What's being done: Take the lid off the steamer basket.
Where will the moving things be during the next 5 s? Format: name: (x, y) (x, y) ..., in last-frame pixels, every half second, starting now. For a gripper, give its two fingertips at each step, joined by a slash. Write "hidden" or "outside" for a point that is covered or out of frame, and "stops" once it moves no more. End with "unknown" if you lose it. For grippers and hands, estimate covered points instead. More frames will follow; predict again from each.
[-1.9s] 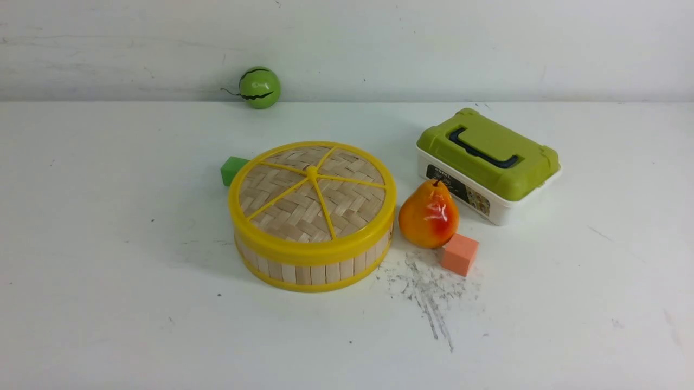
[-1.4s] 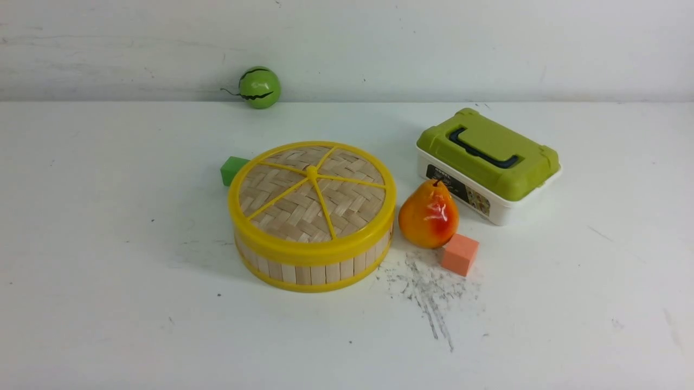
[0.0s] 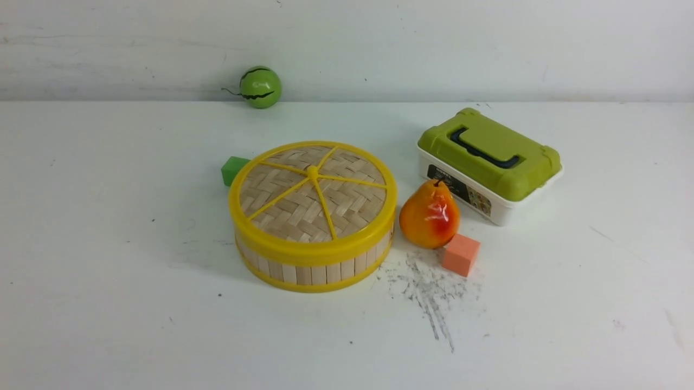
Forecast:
yellow-rimmed woven steamer lid: (312, 199) (312, 199) (312, 199) (312, 199) (312, 199) (312, 199) (312, 197) (272, 172) (127, 132) (135, 238) (141, 243)
robot's left gripper: outside outside (179, 125)/(179, 125) (260, 145)/(260, 145) (311, 135)/(327, 136) (304, 163)/(332, 167) (310, 167)/(323, 169) (293, 112)/(302, 114) (105, 103)/(116, 104) (127, 206)/(139, 205) (112, 126)/(122, 125)

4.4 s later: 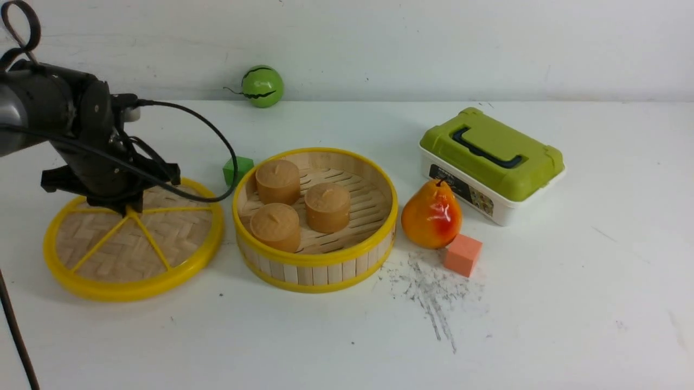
robot's left gripper: (126, 204)/(135, 204) (118, 184)/(144, 182) outside outside outside outside outside stops

